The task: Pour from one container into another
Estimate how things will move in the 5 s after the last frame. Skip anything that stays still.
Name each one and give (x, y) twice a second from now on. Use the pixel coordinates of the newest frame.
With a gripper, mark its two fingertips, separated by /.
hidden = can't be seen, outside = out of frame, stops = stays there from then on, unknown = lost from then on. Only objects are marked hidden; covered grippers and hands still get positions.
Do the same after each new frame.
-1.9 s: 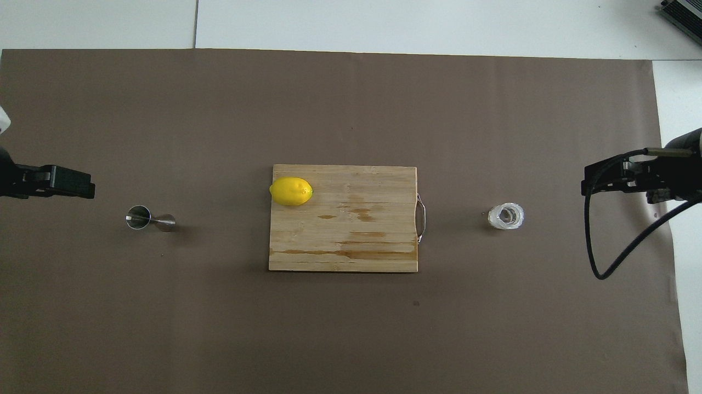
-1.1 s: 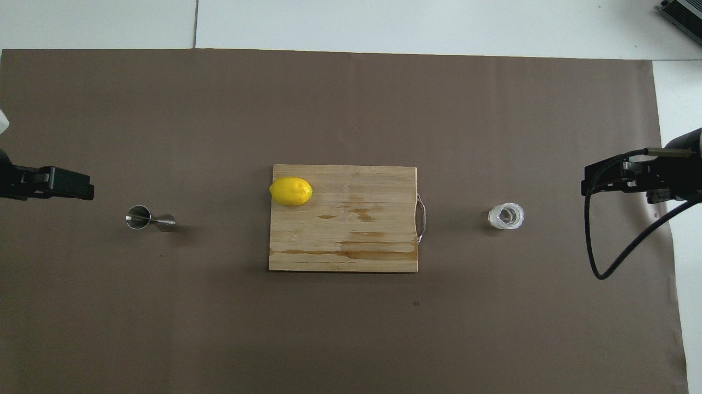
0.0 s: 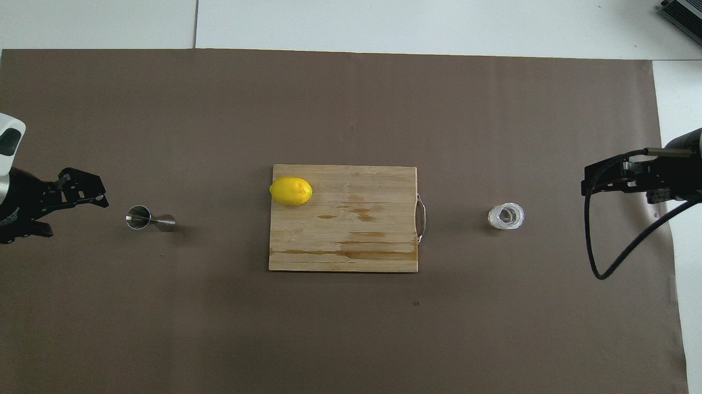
steel jigger: (150, 220) (150, 220) (150, 220) (150, 220) (150, 220) (150, 220) (150, 220) (149, 219) (146, 209) (170, 193) (237, 182)
robot's left gripper: (100, 200)/(47, 229) (123, 185)/(95, 226) (133, 190)/(114, 231) (141, 194)/(125, 235) (145, 198)/(130, 239) (148, 196)/(135, 236) (149, 201)/(140, 229) (149, 206)/(143, 224) (147, 202)/(142, 219) (167, 183)/(162, 201) (238, 172)/(235, 191)

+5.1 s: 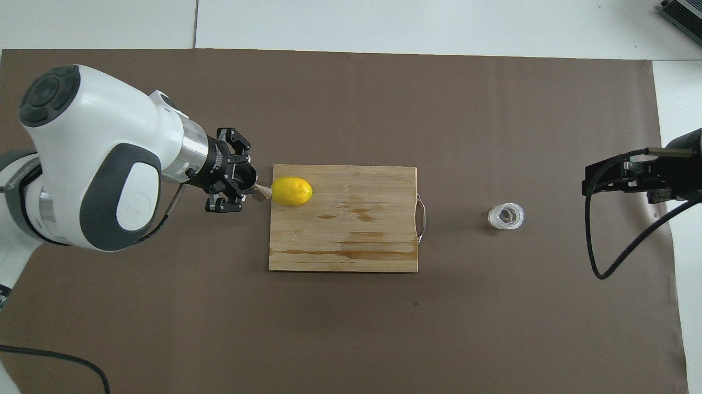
steel jigger: (250, 182) (330, 202) (362, 218) (369, 220) (379, 230) stops
robot's left gripper: (252, 172)/(249, 190) (330, 192)/(328, 210) (363, 210)/(361, 226) (369, 211)/(368, 227) (378, 223)/(377, 239) (379, 224)/(378, 240) (375, 210)/(369, 251) (348, 199)/(330, 241) (287, 170)/(258, 209) (191, 169)/(144, 195) (128, 182)/(73, 185)
robot's right gripper: (649, 196)/(587, 188) (650, 196)/(588, 188) (650, 196)/(588, 188) (650, 196)/(588, 188) (650, 196)/(588, 188) (650, 196)/(588, 188) (650, 196)/(588, 188) (650, 196)/(588, 188) (634, 189)/(575, 187) (603, 194)/(554, 212) (585, 185)/(559, 224)

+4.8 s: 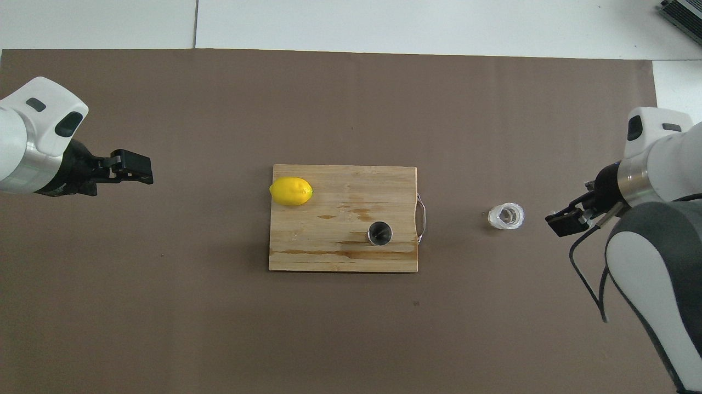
small clear glass: (506, 217) (506, 217) (506, 217) (506, 217) (506, 217) (506, 217) (504, 218) (499, 216) (486, 207) (467, 197) (448, 194)
robot's left gripper: (147, 177)/(94, 188) (110, 188)/(51, 188) (88, 188)/(25, 189) (86, 191)/(22, 192) (84, 195)/(19, 196) stops
robot's right gripper: (589, 189)/(551, 220) (570, 186)/(557, 228) (535, 187)/(529, 226) (521, 204)/(517, 241) (507, 204)/(505, 241) (505, 205)/(503, 240) (503, 210)/(501, 232) (498, 211)/(497, 229) (485, 197)/(483, 217) (466, 187)/(464, 208) (452, 184)/(450, 205)

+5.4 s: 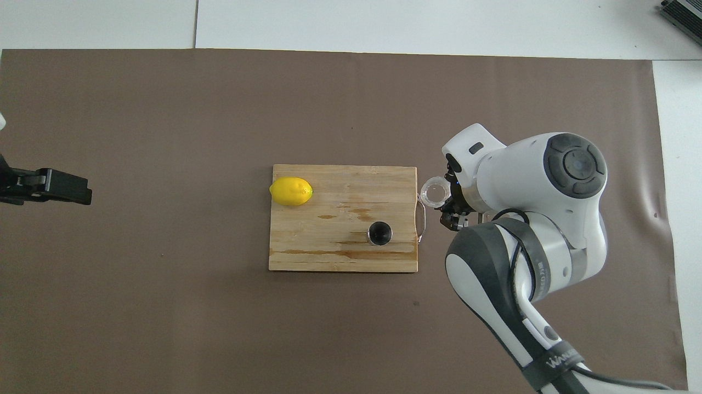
small clear glass: (435, 193) (422, 196) hidden hidden hidden (416, 209) (414, 211) (412, 214) (412, 217) stops
robot's right gripper: (441, 183)/(439, 206) (425, 188)/(423, 211) (422, 191)/(423, 214) (419, 193)/(423, 216) (413, 196)/(419, 218) (412, 199)/(419, 220) (410, 199)/(418, 220) (406, 202)/(413, 223) stops

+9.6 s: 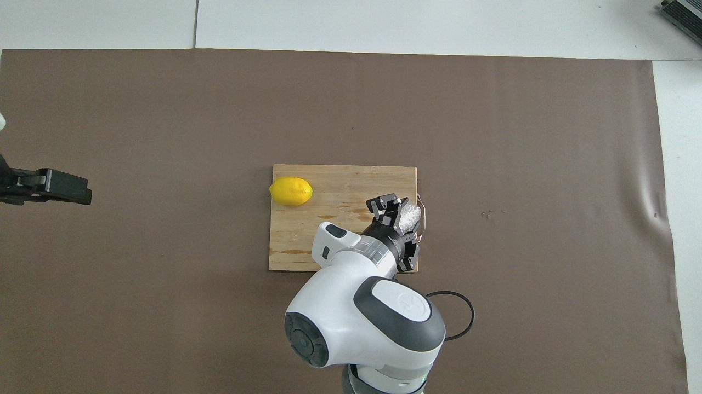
small clear glass: (406, 219) (408, 217) (413, 215) (417, 214) hidden (463, 200) (490, 206) (493, 215) stops
robot's right gripper: (403, 200)/(413, 221) (405, 199)/(413, 220) (406, 202)/(413, 224) (423, 199)/(427, 222) (444, 191)/(446, 213) (473, 188)/(472, 209) (495, 197)/(494, 217) (497, 208)/(496, 227) (505, 196)/(502, 234) (545, 174)/(534, 216) (593, 162)/(555, 197)

